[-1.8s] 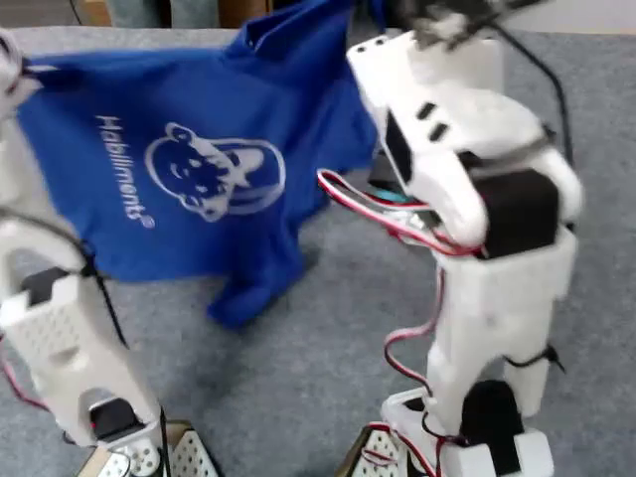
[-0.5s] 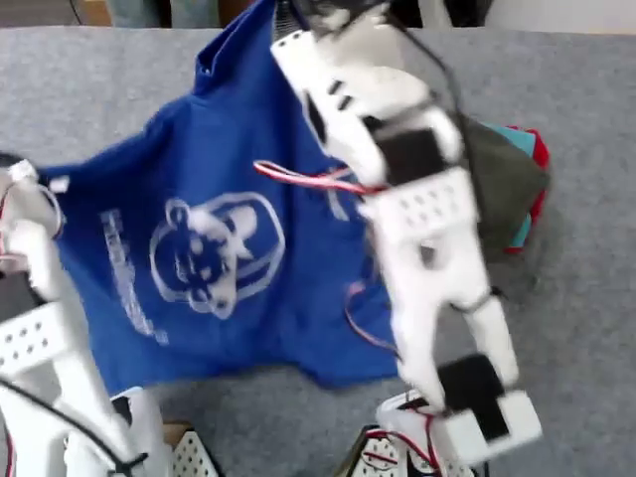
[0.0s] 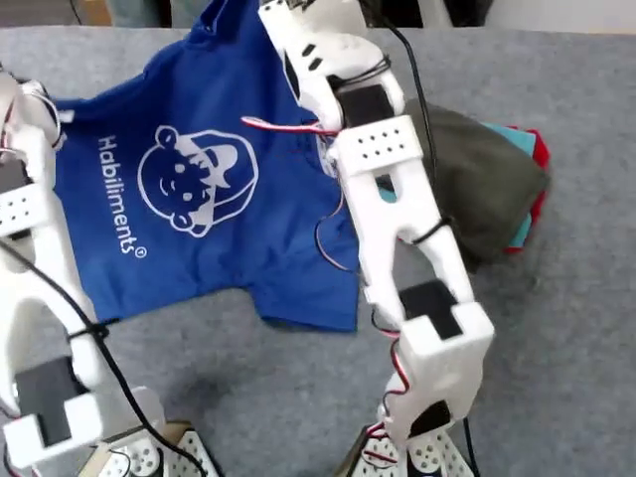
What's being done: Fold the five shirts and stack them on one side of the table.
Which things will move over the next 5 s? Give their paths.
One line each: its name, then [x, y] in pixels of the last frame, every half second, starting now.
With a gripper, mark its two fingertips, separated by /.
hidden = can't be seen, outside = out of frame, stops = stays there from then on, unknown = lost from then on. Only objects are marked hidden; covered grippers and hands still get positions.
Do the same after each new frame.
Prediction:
blue t-shirt: [206, 184] [218, 215] [219, 241] [216, 243] [216, 245] [218, 249] stops
left gripper: [54, 121]/[60, 113] [86, 224]/[93, 218] [87, 300]/[95, 295] [86, 302]/[95, 296] [84, 295]/[95, 288] [79, 275]/[93, 268] [74, 255]/[91, 248] [76, 240]/[93, 233] [79, 235]/[93, 229] [76, 245]/[89, 237] [84, 260]/[97, 252]
right gripper: [268, 12]/[278, 7] [302, 129]/[311, 124] [336, 235]/[345, 230] [341, 266]/[350, 261] [341, 275]/[352, 269] [335, 249]/[346, 242] [330, 222]/[341, 216] [328, 198]/[339, 192] [332, 178]/[344, 173] [328, 195]/[340, 187] [313, 275]/[324, 258]

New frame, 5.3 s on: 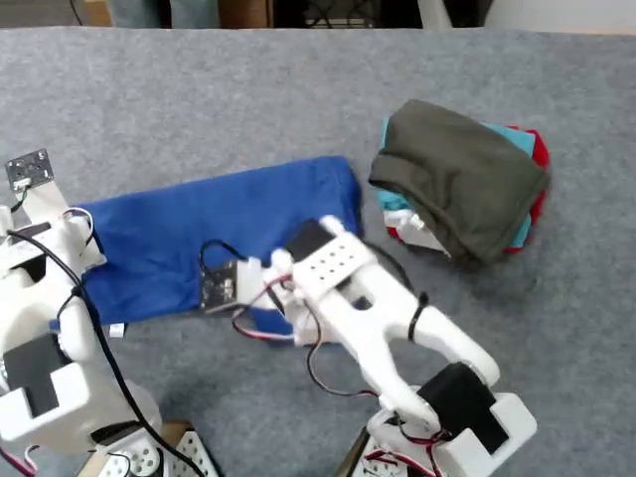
blue t-shirt: [221, 251] [221, 251] [213, 243] [205, 238] [202, 236] [201, 236] [199, 236] [197, 236] [196, 236] stops
left gripper: [87, 262]/[100, 255] [87, 262]/[100, 255] [87, 262]/[100, 255] [87, 262]/[100, 255] [87, 262]/[100, 255] [87, 262]/[100, 255] [87, 262]/[100, 255] [87, 262]/[100, 255] [87, 262]/[100, 255] [69, 271]/[87, 260] [55, 282]/[79, 266]
right gripper: [308, 336]/[318, 312] [304, 330]/[309, 322] [300, 283]/[305, 275] [281, 230]/[287, 222] [268, 203]/[276, 191] [268, 197]/[278, 183] [273, 190]/[284, 178] [278, 184]/[290, 174] [285, 181]/[297, 172] [268, 184]/[280, 175] [268, 183]/[280, 174]

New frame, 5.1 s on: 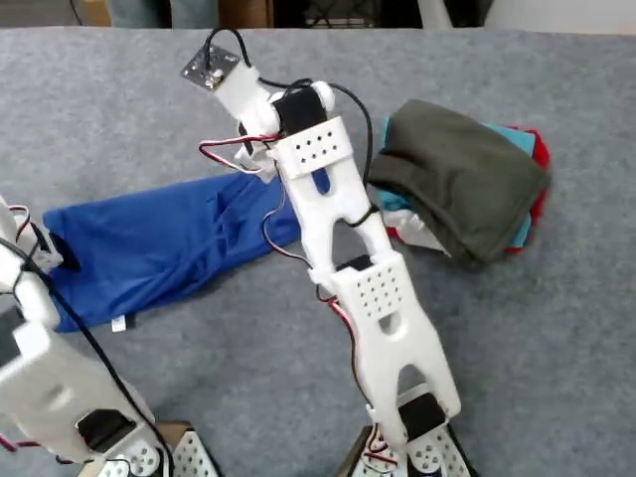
blue t-shirt: [192, 238] [189, 238] [145, 248] [114, 255] [154, 240] [174, 235] [188, 234] stops
left gripper: [52, 284]/[78, 267] [60, 272]/[67, 267] [5, 272]/[12, 266] outside [104, 221]/[112, 217] [184, 204]/[193, 201] [237, 197]/[251, 195] [192, 199]/[217, 196] [30, 215]/[45, 207] [40, 244]/[51, 238] [42, 250]/[53, 244]
right gripper: [268, 183]/[280, 174] [272, 181]/[284, 172] [282, 171]/[294, 162] [320, 153]/[332, 144] [401, 143]/[415, 136] [432, 140]/[446, 134] [445, 139]/[459, 133] [409, 148]/[422, 142] [252, 192]/[264, 183] [203, 226]/[213, 217] [229, 229]/[239, 220]

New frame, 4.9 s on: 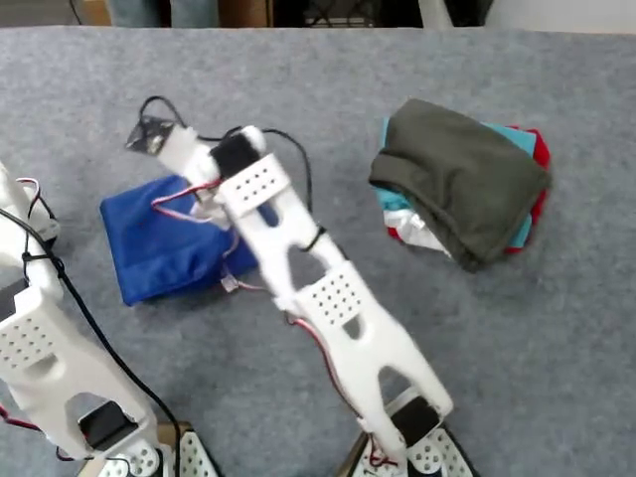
blue t-shirt: [189, 234] [189, 234] [189, 234] [189, 234] [189, 234] [188, 233] [183, 228] [191, 216] [216, 195] [241, 174] [388, 109]
left gripper: [42, 250]/[53, 244] [42, 250]/[53, 244] [64, 254]/[75, 248] [116, 229]/[132, 222] [103, 227]/[123, 219] [68, 248]/[97, 233] [68, 253]/[95, 239] [69, 253]/[93, 241] [78, 257]/[94, 250] [86, 261]/[95, 258] [86, 260]/[95, 257]
right gripper: [219, 225]/[229, 216] [268, 244]/[279, 236] [266, 236]/[279, 229] [272, 249]/[289, 240] [263, 221]/[285, 211] [229, 228]/[256, 221] [213, 226]/[234, 221] [227, 215]/[238, 211] [252, 190]/[263, 186] [277, 165]/[288, 161] [396, 113]/[406, 111]

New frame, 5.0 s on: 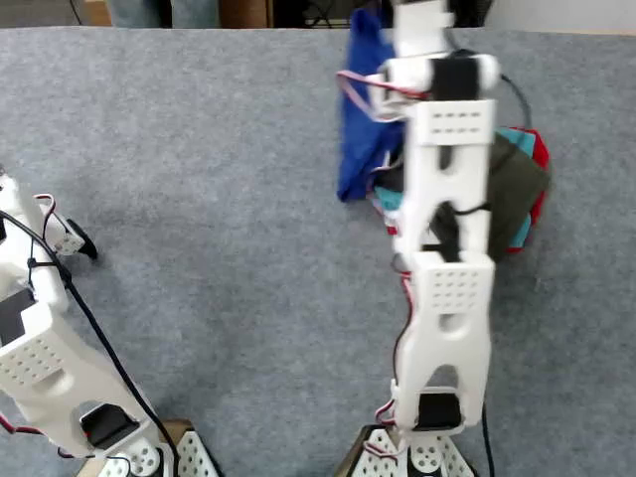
blue t-shirt: [388, 109] [455, 113] [467, 132] [469, 141] [469, 146] stops
left gripper: [86, 260]/[95, 257] [86, 260]/[95, 257] [86, 260]/[95, 257] [98, 254]/[108, 250] [115, 258]/[125, 253] [126, 244]/[138, 238] [138, 275]/[150, 271] [152, 350]/[164, 348] [151, 367]/[162, 366] stops
right gripper: [396, 113]/[406, 111] [497, 125]/[508, 127] [521, 147]/[532, 150] [530, 155]/[549, 159] [541, 174]/[563, 180] [528, 217]/[549, 222] [487, 282]/[504, 285] [437, 356]/[450, 356] [428, 365]/[439, 365] stops

